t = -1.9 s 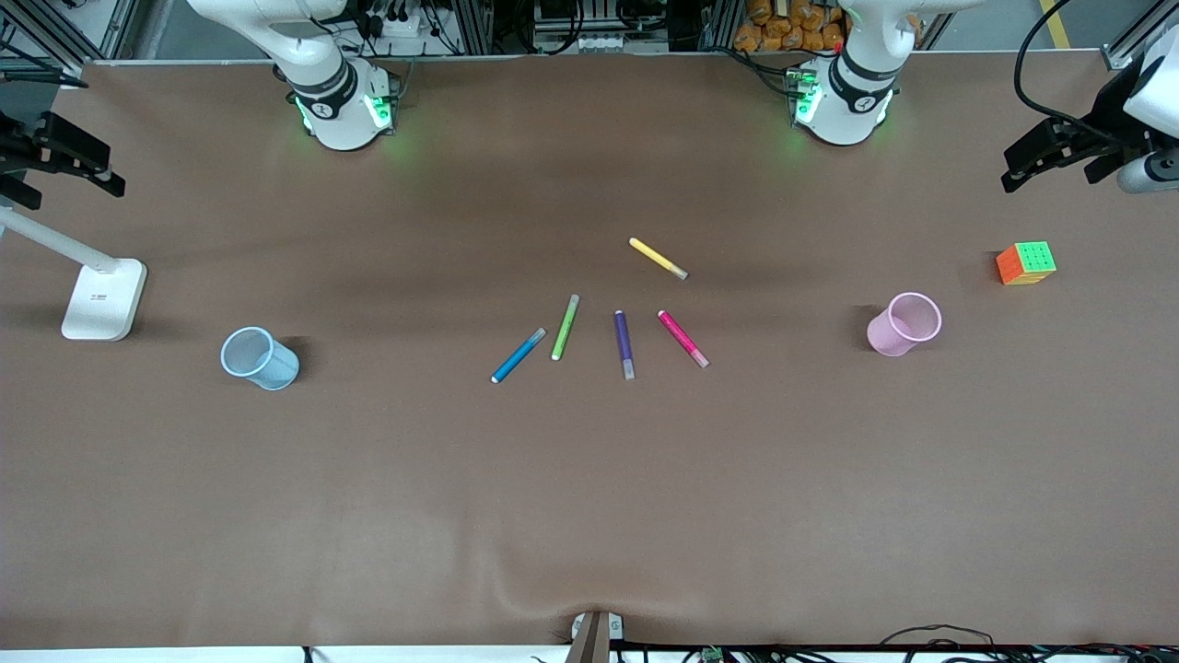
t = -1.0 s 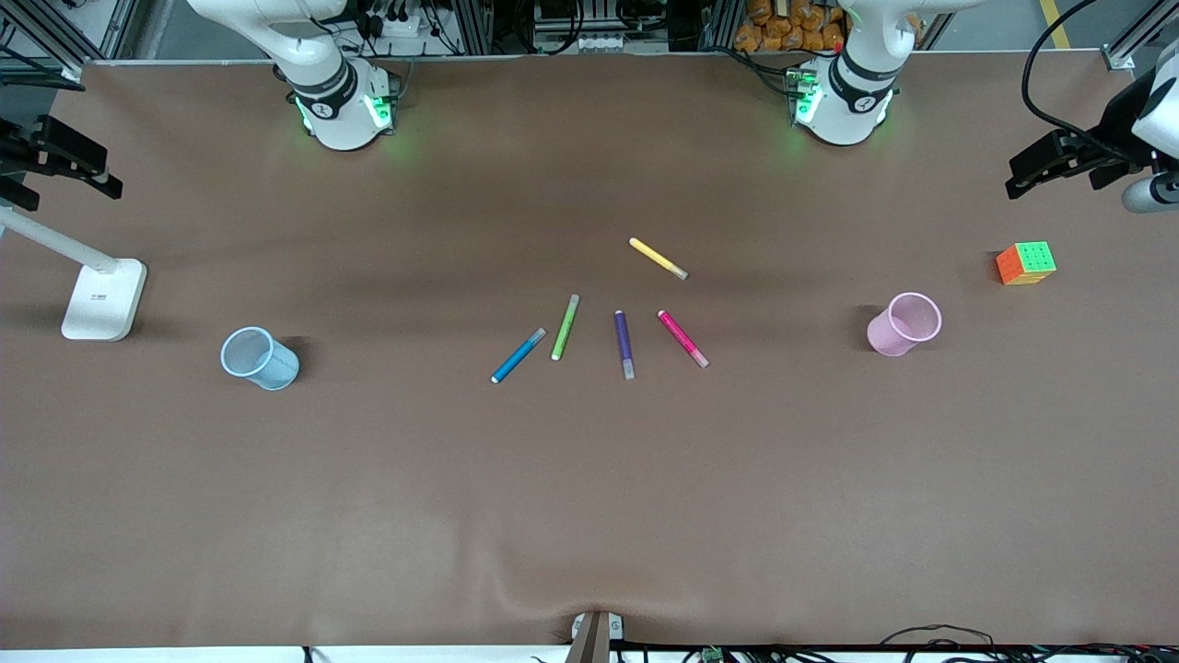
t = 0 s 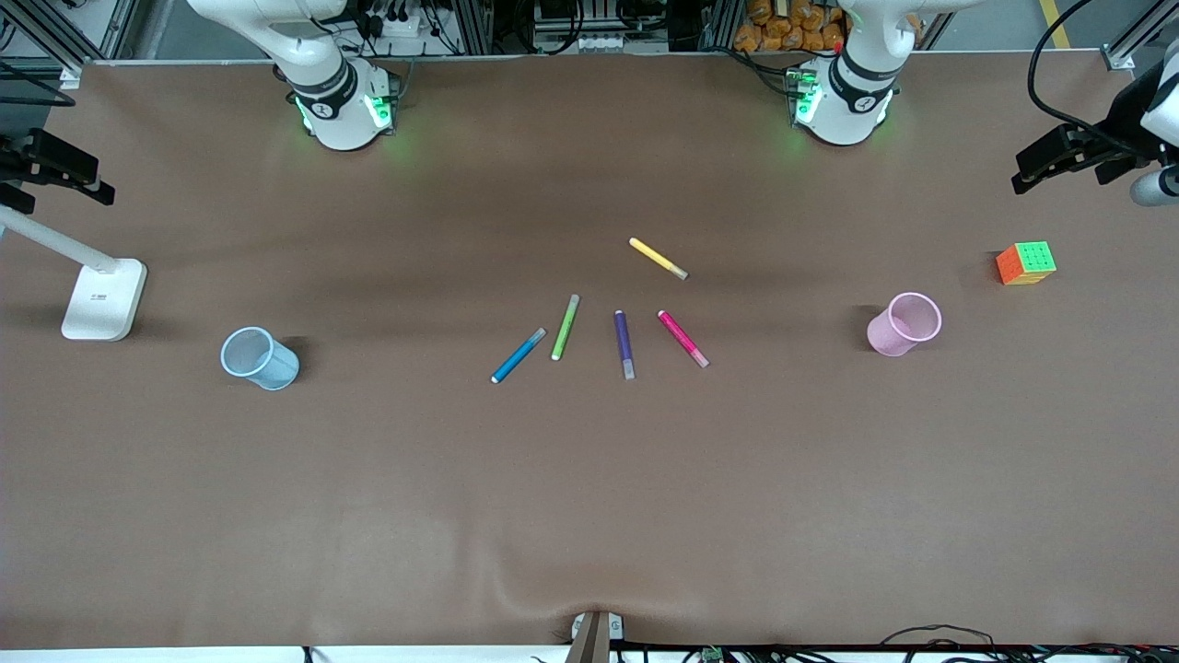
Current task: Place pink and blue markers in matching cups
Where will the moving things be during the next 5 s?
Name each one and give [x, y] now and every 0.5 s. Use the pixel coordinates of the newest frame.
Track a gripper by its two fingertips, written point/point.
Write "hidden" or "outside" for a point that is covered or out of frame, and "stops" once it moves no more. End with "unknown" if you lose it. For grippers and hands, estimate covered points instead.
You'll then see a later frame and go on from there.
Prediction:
robot's left gripper: [1021, 191]/[1099, 181] [1014, 189]/[1092, 179] [1007, 188]/[1084, 179] [988, 190]/[1066, 182] [907, 216]/[978, 211] [819, 261]/[880, 250] [752, 312]/[803, 292] [723, 348]/[765, 321] [707, 359]/[743, 333] [687, 359]/[713, 337] [686, 355]/[700, 343]
robot's right gripper: [36, 207]/[110, 198] [40, 207]/[114, 197] [44, 208]/[118, 198] [62, 232]/[132, 224] [67, 238]/[137, 230] [101, 265]/[165, 259] [101, 266]/[162, 260] [127, 247]/[185, 252] [165, 238]/[219, 257] [223, 244]/[275, 269] [253, 249]/[301, 280]

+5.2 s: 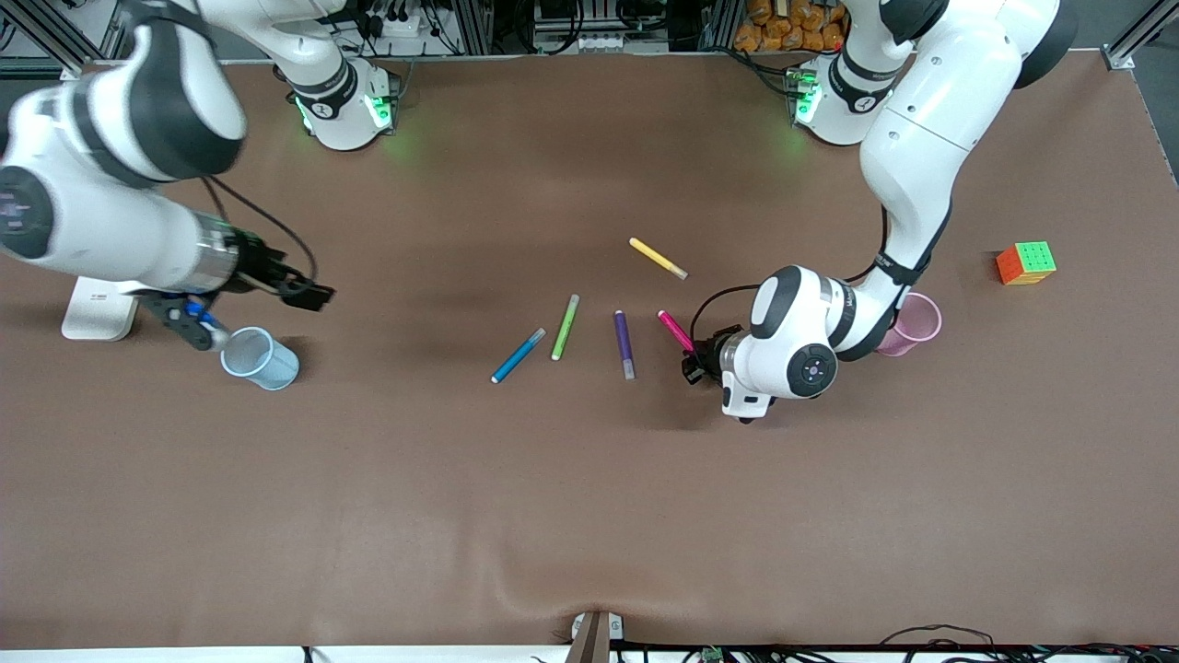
pink marker: [683, 339] [680, 341] [694, 351] [715, 346] [756, 337] [813, 324] [859, 323] [904, 322] [920, 322] [930, 322] [941, 323]
blue marker: [518, 355] [518, 355] [518, 355] [518, 355] [518, 355] [517, 355] [513, 353] [509, 350] [490, 345] [468, 340] [443, 336]
robot's left gripper: [687, 355]/[697, 346] [689, 354]/[695, 349] [705, 367]/[711, 361] [729, 364]/[735, 357] [773, 358]/[780, 351] [834, 338]/[840, 331] [885, 332]/[891, 325] [930, 338]/[937, 331] [944, 335]/[951, 328] [953, 335]/[960, 329] [956, 336]/[964, 330]
robot's right gripper: [285, 260]/[331, 294] [382, 292]/[417, 329] [463, 298]/[491, 336] [492, 307]/[515, 345] [510, 314]/[529, 353] [521, 325]/[534, 349] [527, 327]/[539, 347] [530, 331]/[538, 344] [536, 335]/[541, 341] [504, 332]/[509, 339] [462, 311]/[468, 318]

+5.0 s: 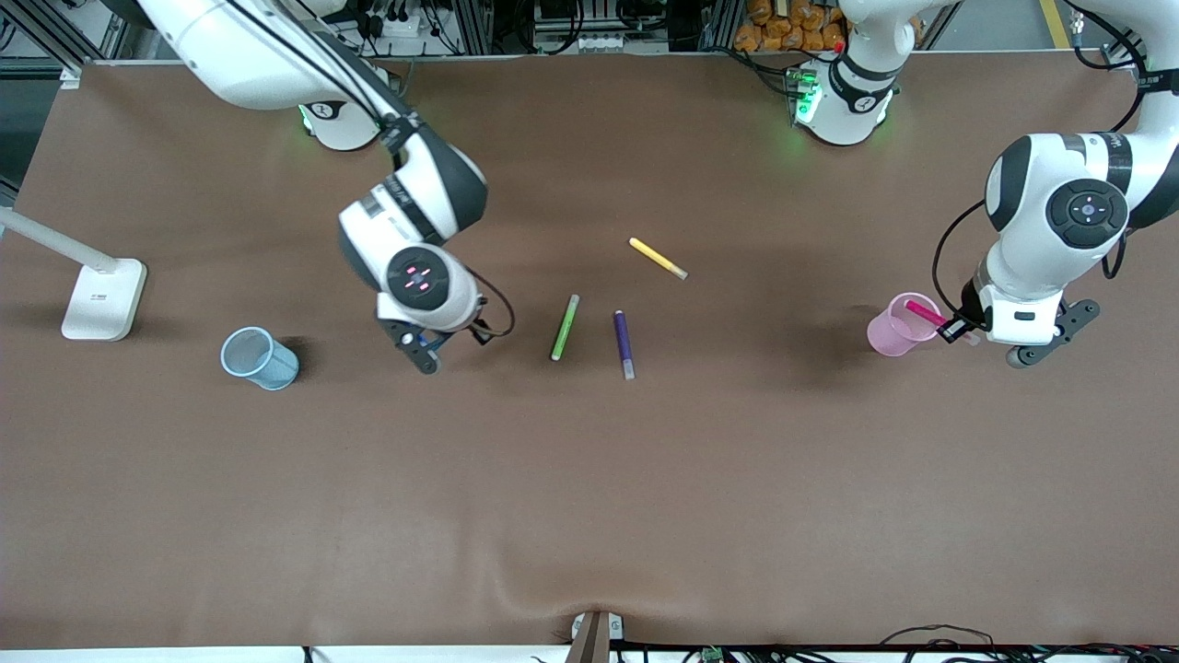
blue marker: [448, 335] [378, 339] [314, 328] [269, 317] [258, 316] [255, 321] [258, 331] [260, 353] stops
robot's left gripper: [955, 336]/[963, 329] [970, 342]/[978, 336] [965, 343]/[972, 337] [946, 340]/[953, 334] [919, 343]/[944, 319] [916, 342]/[953, 305] [924, 347]/[962, 309] [929, 351]/[971, 311] [926, 340]/[977, 302] [954, 329]/[1019, 303] [998, 315]/[1078, 300]
robot's right gripper: [466, 311]/[472, 318] [396, 301]/[403, 307] [330, 291]/[339, 295] [264, 287]/[273, 292] [261, 288]/[270, 293] [259, 290]/[267, 294] [261, 296]/[271, 301] [236, 297]/[277, 319] [228, 297]/[276, 318] [210, 318]/[264, 335] [161, 316]/[219, 332]

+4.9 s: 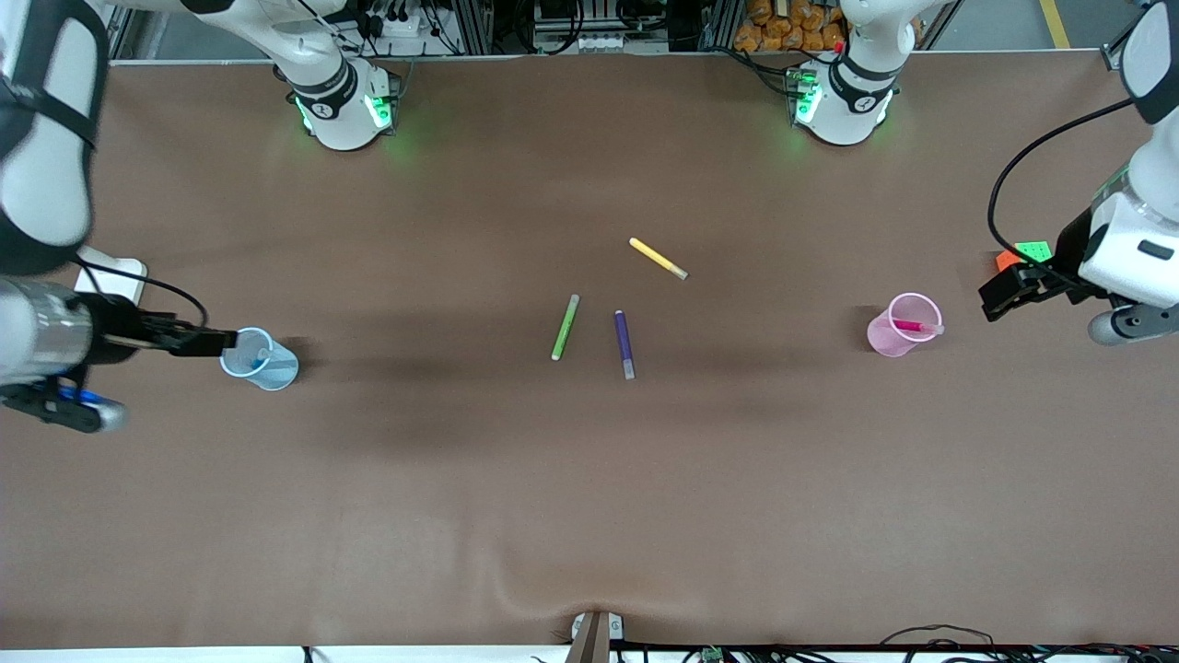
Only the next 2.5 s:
robot's left gripper: [994, 317]/[1072, 300] [1023, 294]/[1109, 281] [1026, 227]/[1110, 218] [1008, 186]/[1091, 179] [1005, 185]/[1087, 179] [1013, 193]/[1095, 186]
robot's right gripper: [178, 321]/[235, 338] [75, 246]/[138, 260] [54, 199]/[124, 210] [68, 182]/[142, 179] [53, 187]/[128, 183] [34, 189]/[113, 185]

